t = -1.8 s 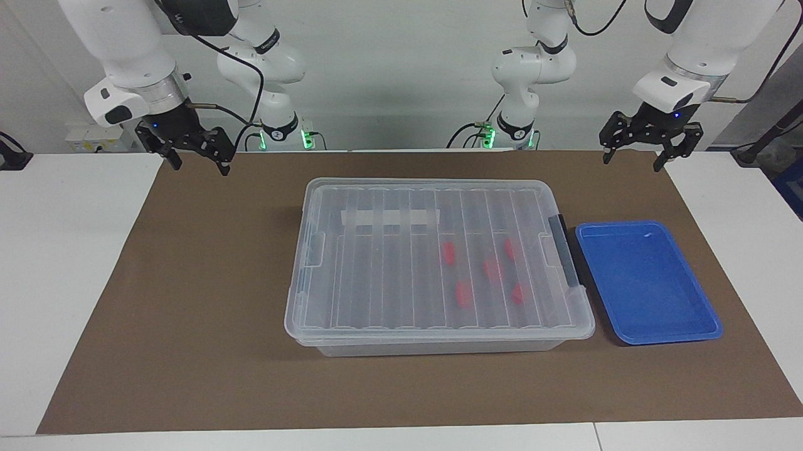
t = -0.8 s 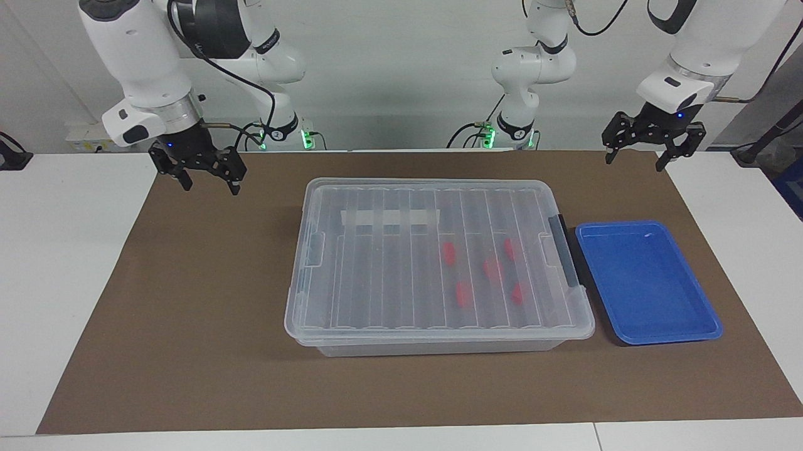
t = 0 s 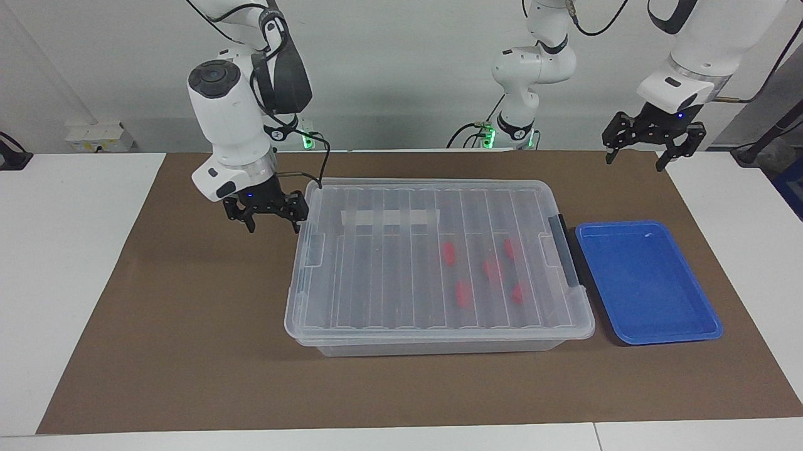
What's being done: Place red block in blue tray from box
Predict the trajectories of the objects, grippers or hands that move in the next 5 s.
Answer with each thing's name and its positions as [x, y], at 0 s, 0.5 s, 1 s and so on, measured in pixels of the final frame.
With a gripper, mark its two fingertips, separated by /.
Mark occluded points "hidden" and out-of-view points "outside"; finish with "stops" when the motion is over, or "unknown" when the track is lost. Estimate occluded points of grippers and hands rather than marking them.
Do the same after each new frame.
clear plastic box lid: [433, 257] [433, 257] [430, 257] [406, 257] [376, 257] [350, 257] [332, 257] [321, 257] stops
robot's left gripper: [612, 161]/[659, 167] [612, 161]/[659, 167] [612, 161]/[659, 167] [612, 161]/[659, 167] [612, 161]/[659, 167] [612, 161]/[659, 167] [612, 161]/[659, 167] [600, 162]/[646, 165] [528, 177]/[569, 171] [495, 255]/[531, 249] [488, 289]/[522, 281]
robot's right gripper: [254, 229]/[296, 230] [276, 237]/[316, 236] [263, 239]/[303, 240] [240, 239]/[281, 239] [209, 240]/[251, 234] [183, 241]/[225, 232] [168, 242]/[211, 230] [159, 241]/[202, 229] [154, 228]/[199, 220] [186, 210]/[231, 210] [198, 193]/[244, 197]

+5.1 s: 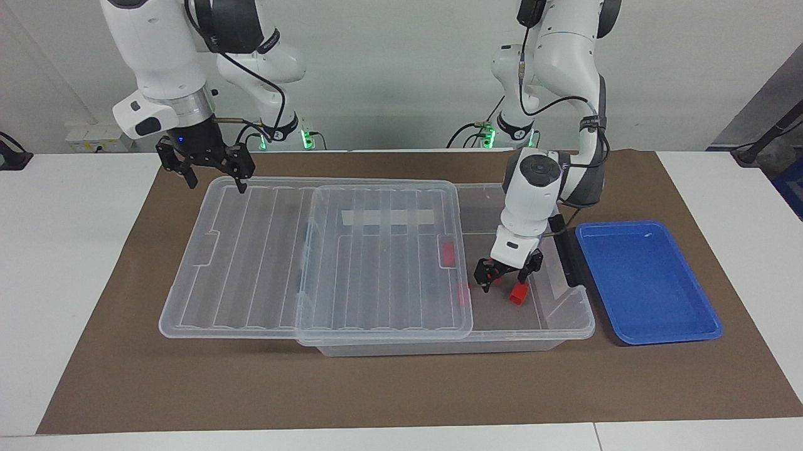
clear plastic box lid: [321, 257] [321, 257] [321, 257] [321, 257] [321, 257] [321, 257] [321, 257] [321, 257] [321, 257] [330, 257] [360, 257]
red block: [494, 273] [494, 273] [494, 272] [489, 273] [507, 250] [565, 233] [629, 243] [649, 255] [639, 266] [635, 271] [634, 272]
robot's left gripper: [487, 290]/[520, 282] [477, 284]/[507, 274] [473, 280]/[500, 272] [479, 279]/[490, 275] [498, 256]/[510, 252] [553, 228]/[567, 226] [620, 240]/[635, 240] [641, 255]/[655, 256] [632, 266]/[645, 267] [627, 273]/[640, 274] [628, 274]/[641, 274]
robot's right gripper: [196, 185]/[242, 190] [192, 168]/[238, 174] [191, 168]/[237, 173] [191, 168]/[236, 173] [190, 168]/[236, 174] [190, 175]/[225, 180] [174, 212]/[175, 212] [162, 232]/[162, 232] [172, 239]/[172, 239] [190, 245]/[190, 245] [224, 245]/[224, 245]

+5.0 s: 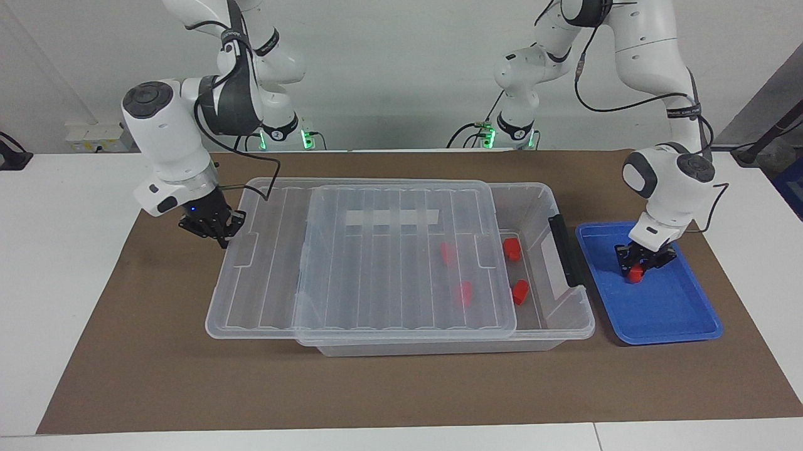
clear plastic box lid: [363, 257] [402, 257] [419, 257] [425, 257] [432, 257] stops
robot's left gripper: [628, 274]/[641, 274] [614, 270]/[649, 271] [626, 240]/[664, 243] [614, 218]/[654, 221] [600, 206]/[643, 210] [582, 169]/[626, 176] [572, 149]/[616, 155] [568, 159]/[612, 165] [567, 161]/[611, 167] [565, 165]/[609, 170] [567, 168]/[610, 173]
robot's right gripper: [226, 245]/[227, 245] [267, 240]/[267, 240] [282, 235]/[282, 235] [286, 234]/[286, 234] [295, 233]/[295, 233] [289, 230]/[290, 230] [237, 213]/[245, 213] [197, 179]/[238, 183] [173, 167]/[217, 173] stops

